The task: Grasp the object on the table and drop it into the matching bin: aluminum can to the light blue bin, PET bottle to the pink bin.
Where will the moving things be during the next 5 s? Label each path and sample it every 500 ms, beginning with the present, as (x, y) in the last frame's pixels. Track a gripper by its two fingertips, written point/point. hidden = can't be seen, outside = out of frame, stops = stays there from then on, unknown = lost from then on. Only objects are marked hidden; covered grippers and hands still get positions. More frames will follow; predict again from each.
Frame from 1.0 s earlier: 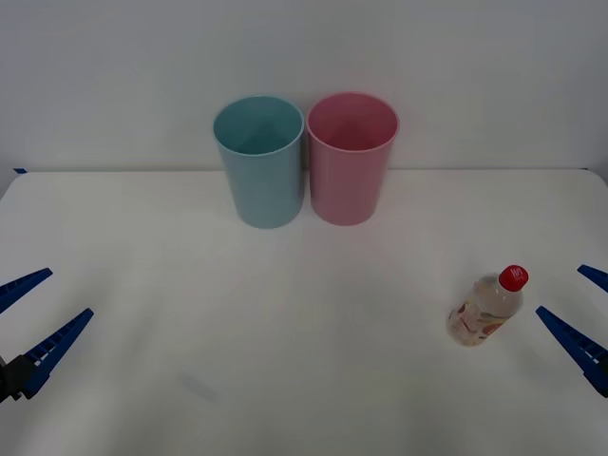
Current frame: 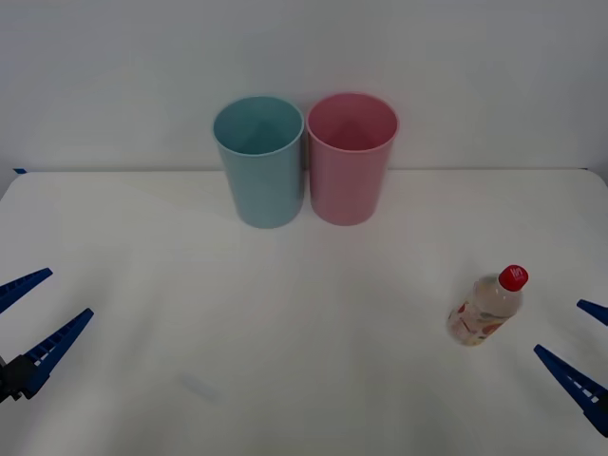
PET bottle with red cap: (486, 308) (486, 308) (486, 308) (486, 308) (486, 308) (486, 308) (484, 306) (485, 291) (489, 262) (485, 208) (460, 139)
right gripper: (536, 348)/(579, 302) (517, 362)/(559, 318) (493, 358)/(536, 318) (467, 339)/(517, 306) (450, 324)/(500, 292) (443, 314)/(492, 286) (451, 308)/(482, 291) (455, 292)/(477, 281) (455, 263)/(478, 253) (448, 214)/(472, 204) (422, 150)/(447, 142)

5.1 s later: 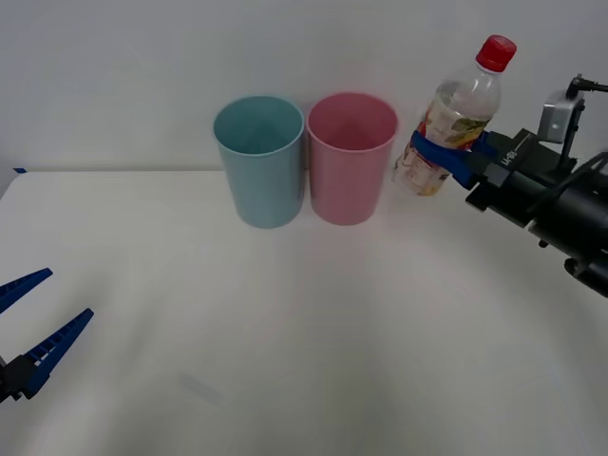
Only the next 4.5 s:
PET bottle with red cap: (452, 121) (410, 92) (369, 63) (359, 64) (355, 121) (350, 174) (342, 168) (342, 165) stops
right gripper: (414, 133)/(440, 125) (379, 100)/(404, 93) (343, 66)/(368, 60) (334, 66)/(359, 57) (339, 80)/(375, 62) (346, 96)/(394, 68) (396, 145)/(444, 111) (451, 198)/(499, 160) (490, 261)/(537, 219) (510, 294)/(558, 251)

